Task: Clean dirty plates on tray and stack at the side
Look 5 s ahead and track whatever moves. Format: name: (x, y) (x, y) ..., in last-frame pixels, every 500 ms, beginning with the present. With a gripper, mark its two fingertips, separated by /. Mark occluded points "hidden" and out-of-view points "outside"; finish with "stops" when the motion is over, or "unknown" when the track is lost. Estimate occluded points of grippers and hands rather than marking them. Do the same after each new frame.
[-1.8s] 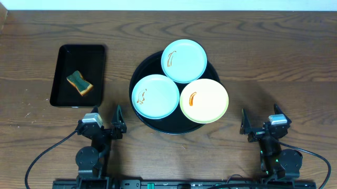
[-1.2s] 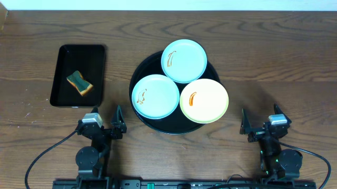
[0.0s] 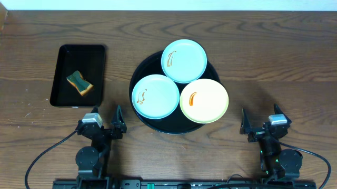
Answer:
robot's left gripper: (99, 108)/(120, 107) (99, 108)/(120, 107) (99, 108)/(120, 107) (99, 108)/(120, 107) (99, 108)/(120, 107) (99, 108)/(120, 107) (99, 108)/(120, 107) (114, 104)/(127, 105) (105, 95)/(123, 98) (84, 78)/(106, 70) (63, 81)/(83, 69)

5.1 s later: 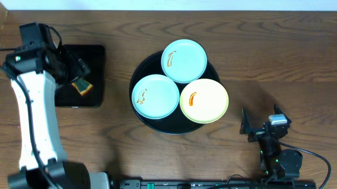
green and yellow sponge: (80, 83) (80, 83) (80, 83) (80, 83) (80, 83) (80, 83) (80, 83) (80, 84) (75, 78) (65, 61) (70, 64)
robot's left gripper: (62, 83)/(85, 69) (66, 76)/(87, 62) (71, 92)/(89, 81) (80, 95)/(92, 87) (82, 93)/(89, 89) (73, 91)/(88, 81) (76, 89)/(85, 83) (77, 94)/(86, 88) (78, 87)/(79, 87) (59, 61)/(60, 61) (74, 75)/(75, 75)

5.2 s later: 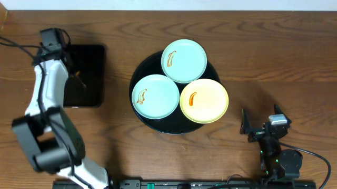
green and yellow sponge: (73, 65) (63, 41) (77, 61) (74, 53) (66, 37) (68, 42) (65, 38) (72, 42) (74, 44) (68, 39) (63, 40)
robot's left gripper: (70, 69)/(71, 69) (65, 52)/(66, 52) (75, 66)/(76, 66) (74, 62)/(75, 62) (66, 43)/(67, 42) (69, 52)/(70, 51) (59, 34)/(60, 33) (80, 64)/(80, 64) (59, 28)/(60, 28) (73, 56)/(74, 55) (62, 38)/(63, 38)

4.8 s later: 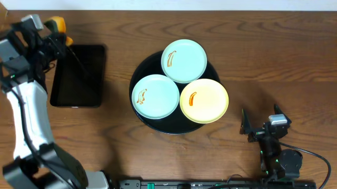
green and yellow sponge: (59, 32) (69, 53) (62, 48) (60, 43) (56, 38) (64, 53) (58, 43) (57, 50) (63, 49) (104, 64) (147, 86)
robot's left gripper: (63, 38)/(64, 38) (71, 60)/(72, 59) (54, 42)/(55, 42) (73, 69)/(74, 69) (50, 34)/(52, 34) (75, 71)/(76, 71) (54, 40)/(55, 39) (69, 74)/(70, 73) (55, 46)/(56, 46) (110, 66)/(110, 65) (149, 88)/(149, 88)

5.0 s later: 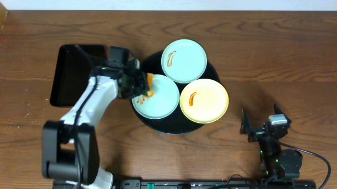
green and yellow sponge: (147, 86) (156, 98) stops
robot's left gripper: (149, 88)/(149, 88) (154, 95)/(161, 93) (150, 95)/(162, 93) (150, 96)/(161, 94) (144, 94)/(158, 92) (141, 95)/(156, 93) (140, 96)/(156, 94) stops
robot's right gripper: (244, 109)/(273, 105) (244, 109)/(273, 105) (244, 109)/(273, 105) (244, 108)/(274, 105) (244, 108)/(278, 98) (233, 69)/(260, 48) (198, 35)/(215, 22) (178, 58)/(196, 56) (173, 73)/(183, 72) (170, 82)/(178, 80) (175, 89)/(181, 87)

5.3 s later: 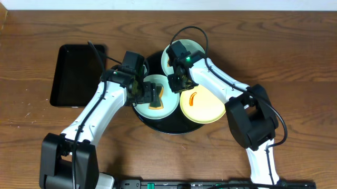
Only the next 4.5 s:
robot's left gripper: (139, 98)/(157, 95) (139, 98)/(157, 95) (139, 97)/(157, 94) (143, 92)/(161, 90) (148, 96)/(164, 93) (150, 98)/(166, 96) (152, 98)/(167, 98) stops

